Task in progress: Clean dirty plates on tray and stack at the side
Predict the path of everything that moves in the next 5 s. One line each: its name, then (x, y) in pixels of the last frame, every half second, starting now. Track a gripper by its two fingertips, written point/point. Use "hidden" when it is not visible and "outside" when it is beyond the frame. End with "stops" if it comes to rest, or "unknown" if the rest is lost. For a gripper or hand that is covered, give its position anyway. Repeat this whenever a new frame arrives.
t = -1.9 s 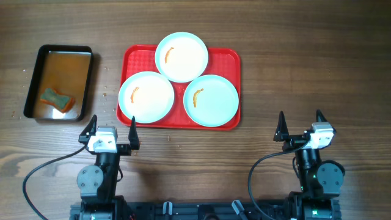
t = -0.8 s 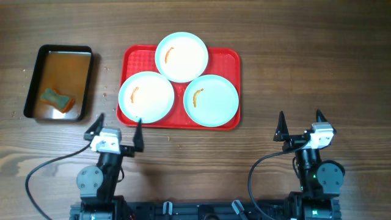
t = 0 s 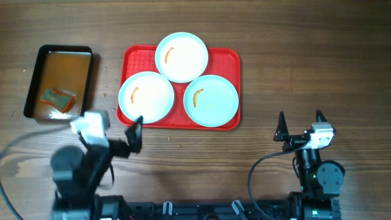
orange and green sponge: (57, 100) (57, 100) (57, 100) (58, 100) (62, 94) (67, 86) (66, 88) (65, 86) (66, 86) (66, 87) (67, 70)
robot's left gripper: (106, 112)/(139, 116) (60, 78)/(93, 64) (28, 95)/(44, 66) (52, 99)/(60, 85) (61, 96)/(61, 96) (67, 94)/(71, 83) (68, 87)/(68, 87) (62, 89)/(68, 75) (59, 90)/(64, 80) (66, 87)/(66, 87) (65, 67)/(65, 67)

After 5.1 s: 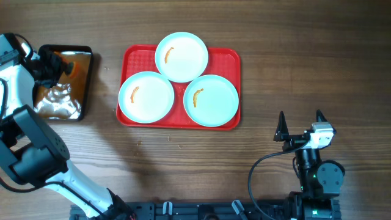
orange and green sponge: (67, 65) (61, 65) (46, 56) (51, 66) (57, 73) (61, 75) (58, 70) (56, 64) (76, 68) (111, 78) (141, 87)
robot's left gripper: (66, 65)/(66, 65) (65, 66)/(65, 66) (49, 61)/(49, 60) (49, 57)/(49, 57) (32, 45)/(32, 45) (47, 62)/(47, 62) (57, 73)/(57, 73) (58, 60)/(58, 60) (36, 34)/(36, 34) (17, 15)/(17, 15) (149, 83)/(149, 83)

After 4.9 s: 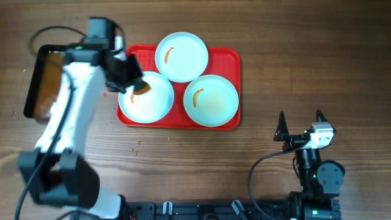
orange and green sponge: (139, 86) (150, 91) (151, 94) stops
robot's left gripper: (138, 78)/(138, 78) (156, 80)/(156, 80) (148, 92)/(163, 87) (112, 89)/(139, 74) (112, 89)/(139, 75) (112, 90)/(139, 75) (110, 89)/(138, 75) (114, 103)/(141, 90) (114, 103)/(141, 90) (117, 113)/(142, 100) (140, 99)/(150, 94)
robot's right gripper: (282, 112)/(316, 110) (260, 129)/(288, 107) (248, 114)/(258, 83) (256, 122)/(256, 76) (256, 55)/(257, 44) (202, 59)/(230, 48) (181, 52)/(194, 51) (172, 72)/(181, 70) (170, 88)/(175, 87) (172, 90)/(174, 89) (173, 90)/(173, 90)

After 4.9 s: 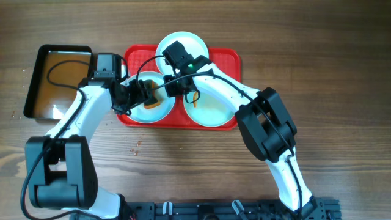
orange and green sponge: (149, 94) (150, 94) (154, 91) (145, 92) (141, 95) (136, 100) (142, 98) (137, 99) (132, 99) (132, 97) (129, 97)
light blue plate: (148, 97) (148, 97) (148, 97) (148, 97) (148, 97) (147, 98) (147, 98) (147, 98) (158, 79) (167, 64) (170, 60)
robot's left gripper: (133, 104)/(149, 95) (147, 95)/(155, 91) (154, 90)/(154, 90) (134, 93)/(134, 93) (141, 93)/(141, 93) (127, 104)/(127, 104) (143, 89)/(143, 89) (130, 101)/(130, 101) (134, 94)/(134, 94) (133, 95)/(133, 95) (125, 95)/(125, 95)
robot's right gripper: (173, 90)/(173, 90) (173, 89)/(173, 89) (172, 89)/(173, 89) (172, 89)/(173, 89) (172, 89)/(173, 89) (172, 89)/(172, 89) (171, 90)/(172, 90) (172, 89)/(172, 89) (176, 80)/(176, 80) (197, 47)/(197, 47) (186, 39)/(186, 39)

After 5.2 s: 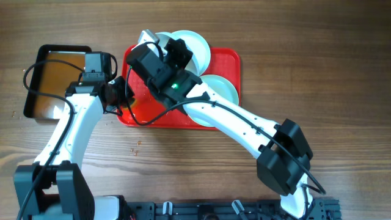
orange and green sponge: (127, 97) (127, 97) (127, 97) (121, 86) (93, 82) (60, 91) (46, 71) (49, 71) (56, 76) (64, 79) (71, 72)
light blue plate: (171, 58) (167, 78) (274, 36) (267, 57) stops
light blue plate: (184, 56) (184, 56) (184, 56) (184, 56) (184, 56) (184, 56) (184, 56) (175, 63) (164, 72) (158, 84) (156, 92)
robot's left gripper: (125, 95)/(125, 95) (125, 95)/(125, 95) (125, 95)/(125, 95) (125, 91)/(125, 91) (68, 62)/(68, 62) (60, 95)/(60, 95) (49, 81)/(50, 80) (54, 81)/(54, 81) (56, 81)/(56, 81) (56, 76)/(56, 76) (71, 77)/(71, 77)
robot's right gripper: (181, 41)/(181, 41) (187, 60)/(187, 60) (301, 43)/(302, 43) (280, 61)/(284, 63) (195, 51)/(220, 52) (194, 50)/(220, 52) (194, 49)/(220, 51) (202, 52)/(222, 55) (202, 62)/(202, 62) (185, 84)/(185, 84) (181, 86)/(182, 86)

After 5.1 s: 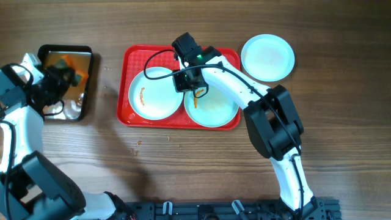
orange and green sponge: (72, 70) (149, 87) (159, 92) (151, 91) (144, 92) (154, 94) (137, 91) (120, 73) (130, 80) (146, 92) (136, 92)
robot's left gripper: (74, 71)/(74, 71) (163, 88)/(163, 88) (158, 88)/(158, 88) (148, 89)/(148, 89) (127, 89)/(127, 89) (158, 94)/(158, 94) (129, 92)/(129, 92) (103, 71)/(103, 71) (138, 80)/(138, 80) (154, 92)/(154, 92) (121, 86)/(121, 86)
robot's right gripper: (181, 87)/(181, 87) (182, 85)/(182, 85) (182, 85)/(182, 85) (183, 85)/(183, 85) (180, 86)/(180, 86) (181, 85)/(181, 85) (181, 85)/(181, 85) (178, 74)/(183, 73) (179, 81)/(184, 79) (182, 82)/(182, 82) (176, 85)/(177, 85)

